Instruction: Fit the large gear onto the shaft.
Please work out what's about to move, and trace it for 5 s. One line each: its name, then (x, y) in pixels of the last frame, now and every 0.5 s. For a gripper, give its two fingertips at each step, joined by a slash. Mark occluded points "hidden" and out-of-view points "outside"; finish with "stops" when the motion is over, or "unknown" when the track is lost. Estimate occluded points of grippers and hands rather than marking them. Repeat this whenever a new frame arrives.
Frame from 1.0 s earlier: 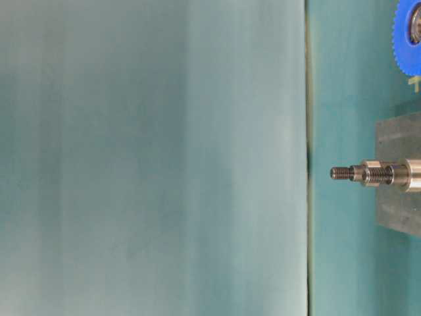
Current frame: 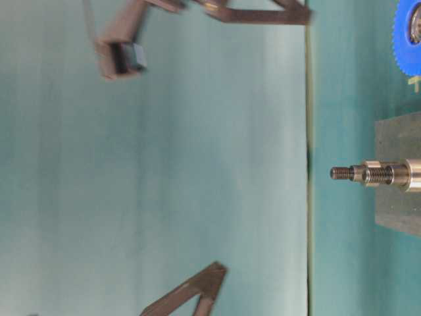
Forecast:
large blue gear: (420, 26) (420, 26) (420, 26) (420, 26) (406, 31) (328, 86) (307, 152) (325, 175) (331, 178) (331, 176) (332, 172)
right gripper: (312, 16)/(309, 11) (382, 28)/(379, 24) (416, 27)/(415, 25) (420, 23)/(420, 20) (406, 28)/(405, 22) (321, 85)/(319, 79) (302, 150)/(300, 145) (321, 174)/(318, 169) (328, 177)/(325, 172) (328, 175)/(325, 170) (328, 170)/(324, 164)
left gripper: (224, 266)/(37, 315) (232, 264)/(41, 310) (268, 291)/(61, 313) outside outside outside outside outside outside outside outside

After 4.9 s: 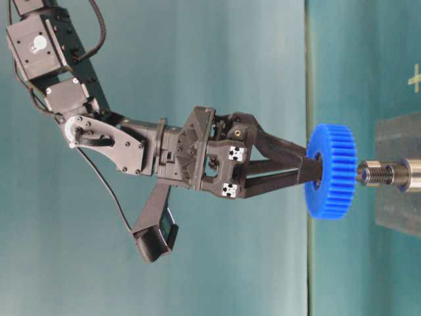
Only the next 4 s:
large blue gear: (331, 172) (335, 171) (351, 172) stops
right gripper: (328, 171)/(323, 164) (332, 170)/(326, 164) (332, 169)/(319, 154) (337, 170)/(326, 155) (343, 171)/(333, 157) (348, 172)/(340, 159) (316, 172)/(309, 159) (285, 172)/(277, 158) (355, 194)/(338, 180)

